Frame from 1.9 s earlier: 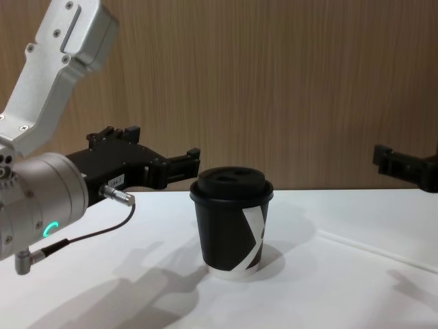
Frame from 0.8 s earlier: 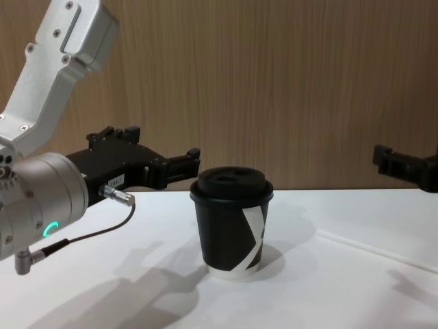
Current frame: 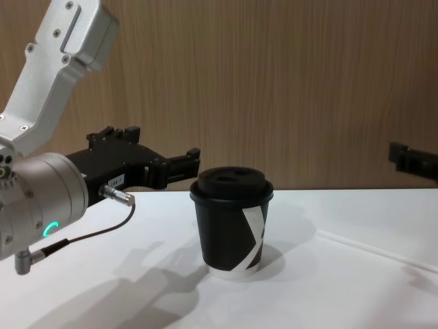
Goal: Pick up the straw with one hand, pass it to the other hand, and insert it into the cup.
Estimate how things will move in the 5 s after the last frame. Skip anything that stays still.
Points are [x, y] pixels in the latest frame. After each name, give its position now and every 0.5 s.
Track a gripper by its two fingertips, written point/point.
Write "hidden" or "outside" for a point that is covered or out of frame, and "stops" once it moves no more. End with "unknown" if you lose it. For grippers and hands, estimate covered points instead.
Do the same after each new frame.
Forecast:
white straw: [400, 258] [400, 258] [400, 258] [400, 258] [400, 258] [400, 258] [400, 258] [403, 259] [405, 251] [402, 204] [391, 118]
right gripper: [393, 153]/[437, 147] [422, 178]/[437, 168] [427, 218]/[437, 202] [431, 246]/[437, 225] [434, 264]/[437, 241] [437, 271]/[437, 249] [437, 274]/[437, 260] [437, 277]/[437, 269] [437, 269]/[437, 265] [437, 224]/[437, 220] [426, 140]/[429, 137]

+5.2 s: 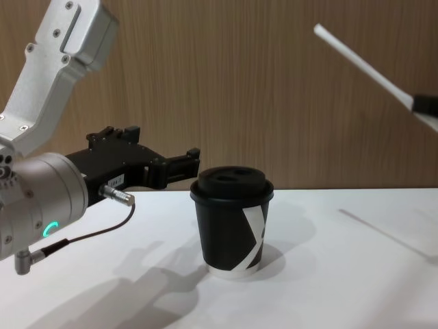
white straw: [384, 82] [350, 23] [326, 2] [321, 1] stops
left gripper: [134, 134]/[196, 162] [134, 134]/[196, 162] [135, 134]/[196, 160] [149, 116]/[209, 135] [174, 74]/[233, 81] [198, 33]/[253, 26] [201, 15]/[254, 9] [200, 2]/[251, 1] [212, 0]/[260, 0] [222, 0]/[264, 0] [231, 0]/[271, 0]
right gripper: [415, 105]/[420, 102] [366, 37]/[371, 36] [336, 10]/[342, 10] [327, 5]/[333, 5] [324, 4]/[330, 5] stops

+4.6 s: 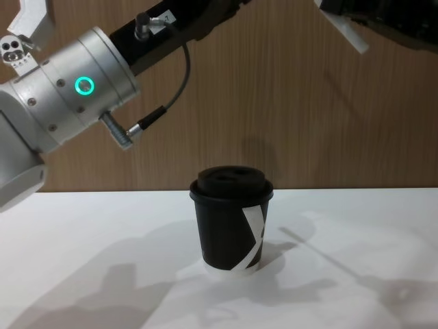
white straw: [320, 1] [320, 1] [320, 1] [320, 1] [319, 1] [319, 1] [311, 1] [298, 3] [277, 18] [250, 43] [240, 66]
left gripper: [224, 0]/[265, 0] [233, 0]/[272, 0] [243, 0]/[281, 0] [257, 0]/[291, 0] [271, 0]/[290, 0] [282, 0]/[288, 0] [285, 0]/[290, 0] [280, 0]/[286, 0] [267, 7]/[273, 7] [249, 20]/[256, 19] [242, 50]/[248, 49]
right gripper: [323, 3]/[328, 4] [323, 3]/[328, 4] [323, 3]/[328, 4] [323, 3]/[328, 4] [323, 3]/[328, 4] [323, 3]/[328, 4] [317, 1]/[333, 6] [309, 0]/[336, 9] [308, 0]/[337, 11] stops

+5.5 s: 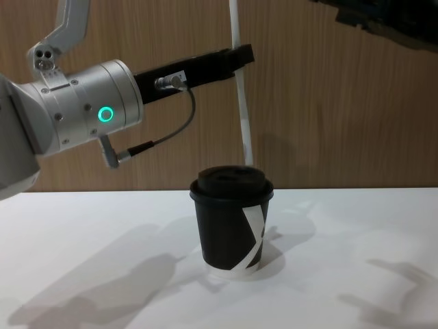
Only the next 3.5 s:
white straw: [239, 70] [237, 70] [236, 73] [236, 80] [235, 91] [237, 110] [241, 140] [244, 171]
left gripper: [241, 54]/[248, 54] [239, 55]/[246, 54] [238, 57]/[245, 57] [238, 64]/[245, 64] [238, 75]/[245, 76] [236, 91]/[246, 93] [225, 103]/[254, 105] [214, 114]/[261, 117]

